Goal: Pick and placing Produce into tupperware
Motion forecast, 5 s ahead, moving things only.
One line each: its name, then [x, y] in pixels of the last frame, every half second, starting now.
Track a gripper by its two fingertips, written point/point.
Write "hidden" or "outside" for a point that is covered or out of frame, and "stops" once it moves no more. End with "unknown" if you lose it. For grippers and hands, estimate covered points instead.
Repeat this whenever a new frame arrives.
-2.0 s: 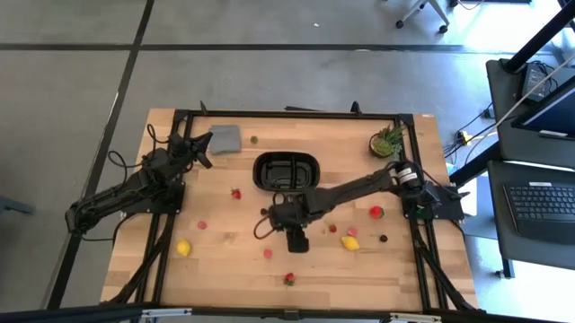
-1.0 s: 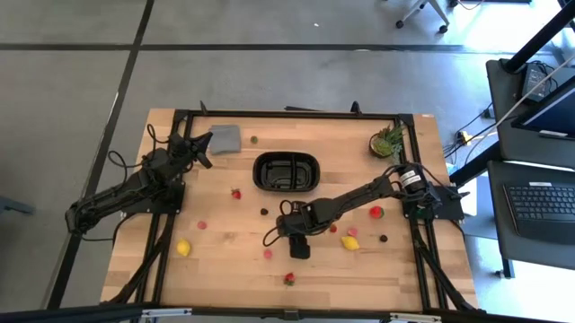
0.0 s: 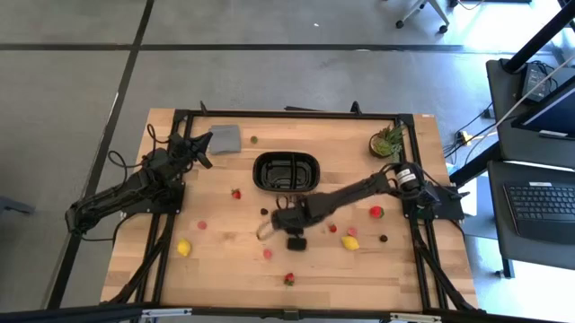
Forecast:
robot's right gripper: [288, 227]/[288, 221] [268, 175]/[270, 170] [272, 179]/[275, 174] [266, 187]/[270, 177] [259, 211]/[261, 199] [262, 222]/[263, 210] [263, 222]/[264, 212] [263, 219]/[264, 214] [259, 180]/[261, 175] [279, 177]/[282, 172] [277, 178]/[281, 171]

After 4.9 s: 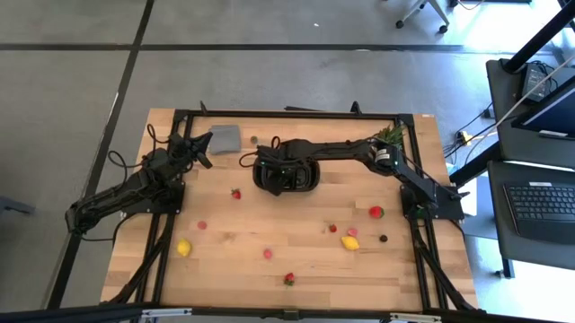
robot's right gripper: [278, 178]/[282, 172] [279, 179]/[285, 168] [298, 211]/[305, 199] [328, 236]/[337, 224] [352, 251]/[362, 241] [353, 254]/[362, 244] [352, 253]/[363, 242] [348, 254]/[359, 241] [342, 256]/[353, 242] stops

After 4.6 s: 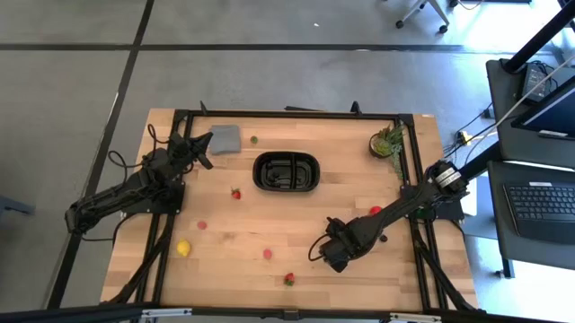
yellow lemon: hidden hidden hidden hidden hidden [272, 165] [273, 171] [274, 175] [274, 179] stops
robot's right gripper: [342, 255]/[354, 241] [341, 255]/[353, 242] [342, 254]/[350, 246] [314, 240]/[321, 231] [268, 165]/[276, 157] [266, 169]/[273, 162] [268, 177]/[275, 169] [264, 181]/[276, 170] [277, 194]/[285, 181] [315, 227]/[330, 214] [326, 235]/[339, 225]

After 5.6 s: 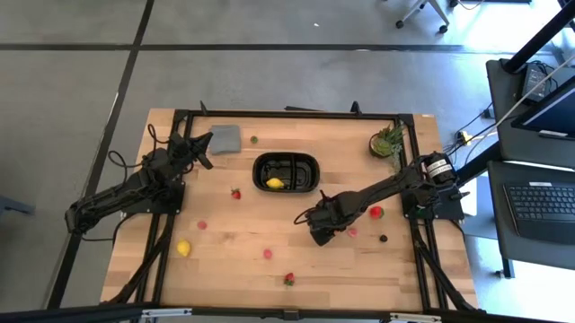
robot's right gripper: [330, 233]/[339, 227] [333, 231]/[337, 228] [298, 192]/[302, 189] [305, 175]/[305, 175] [303, 176]/[305, 174] [302, 184]/[308, 180] [302, 188]/[312, 180] [318, 198]/[328, 189] [278, 175]/[287, 166] [308, 201]/[314, 190] [345, 224]/[351, 211]

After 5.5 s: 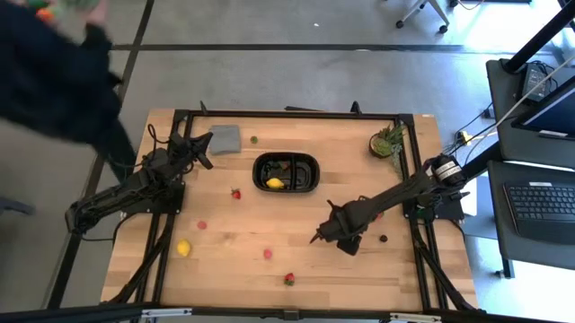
robot's right gripper: [356, 235]/[361, 222] [349, 238]/[355, 226] [347, 239]/[352, 227] [349, 238]/[354, 226] [350, 238]/[355, 226] [352, 241]/[357, 229] [352, 239]/[354, 234] [310, 204]/[312, 200] [299, 178]/[301, 175] [296, 178]/[303, 171] [277, 217]/[277, 205]

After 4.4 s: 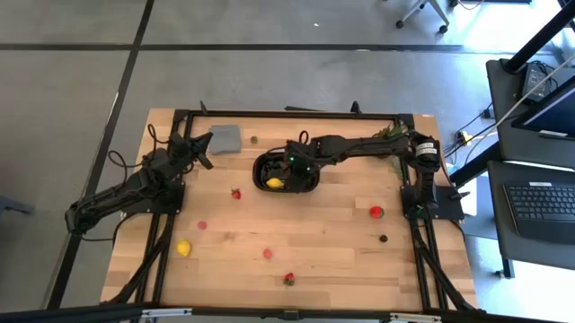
black divided container: [286, 172] [286, 172] [286, 172] [286, 172] [286, 172] [286, 172] [286, 172] [286, 172] [286, 172] [292, 173] [305, 174]
blackberry: [272, 166] [272, 166] [272, 166] [272, 166] [272, 166] [272, 166] [272, 166] [272, 166] [272, 166] [280, 165] [292, 165]
yellow lemon: [275, 183] [275, 183] [275, 183] [275, 183] [275, 183] [275, 183] [275, 183] [275, 183] [275, 183] [277, 182] [287, 182]
small red strawberry: hidden hidden [285, 166] [285, 166] [285, 166] [285, 166] [285, 166] hidden hidden hidden [303, 167]
pink raspberry: [268, 254] [268, 254] [268, 254] [268, 254] [268, 254] [268, 252] [267, 228] hidden hidden [309, 174] [324, 171]
robot's right gripper: [297, 178]/[303, 172] [279, 207]/[281, 196] [272, 238]/[270, 223] [267, 254]/[263, 239] [268, 260]/[263, 247] [267, 257]/[264, 248] [263, 221]/[263, 217] [292, 172]/[294, 168] [300, 177]/[302, 173] [306, 182]/[311, 172] [338, 181]/[345, 169]

